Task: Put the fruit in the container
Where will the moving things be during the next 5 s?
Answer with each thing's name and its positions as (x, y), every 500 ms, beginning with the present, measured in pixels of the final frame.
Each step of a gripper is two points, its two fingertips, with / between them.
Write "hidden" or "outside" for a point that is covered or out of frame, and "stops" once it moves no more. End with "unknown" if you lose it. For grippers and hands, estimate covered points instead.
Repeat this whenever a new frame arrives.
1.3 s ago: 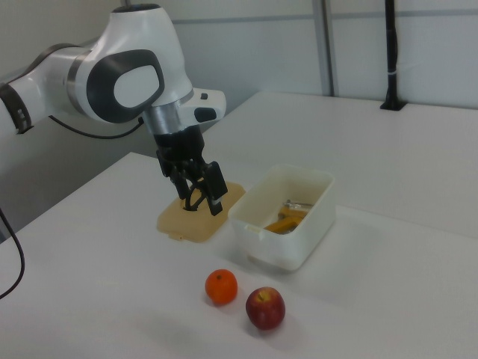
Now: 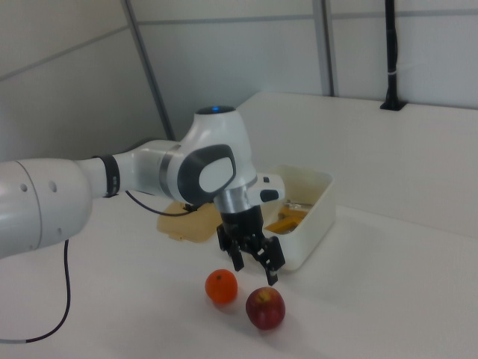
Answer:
red apple: (265, 308) (266, 307) (267, 306) (275, 245) (284, 183) (299, 205) (306, 208) (311, 205) stops
orange: (221, 286) (221, 286) (221, 286) (221, 286) (221, 286) (221, 286) (221, 286) (221, 286) (222, 282) (229, 263) (249, 207)
gripper: (273, 282)/(242, 270) (278, 312)/(246, 300) (280, 314)/(251, 303) (293, 229)/(263, 221) (297, 191)/(269, 185) (289, 199)/(261, 188) (229, 243)/(197, 232) (220, 281)/(189, 271) (234, 293)/(205, 284) (241, 270)/(216, 262) (253, 196)/(227, 191)

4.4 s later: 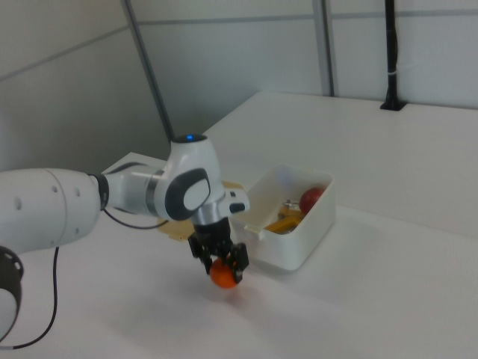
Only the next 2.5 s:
orange: (226, 271) (246, 215) (266, 182) (281, 230) (285, 240) (286, 239)
gripper: (239, 280)/(214, 273) (249, 204)/(224, 198) (279, 183)/(253, 173) (270, 188)/(243, 175) (230, 215)/(205, 202) (211, 214)/(185, 201)

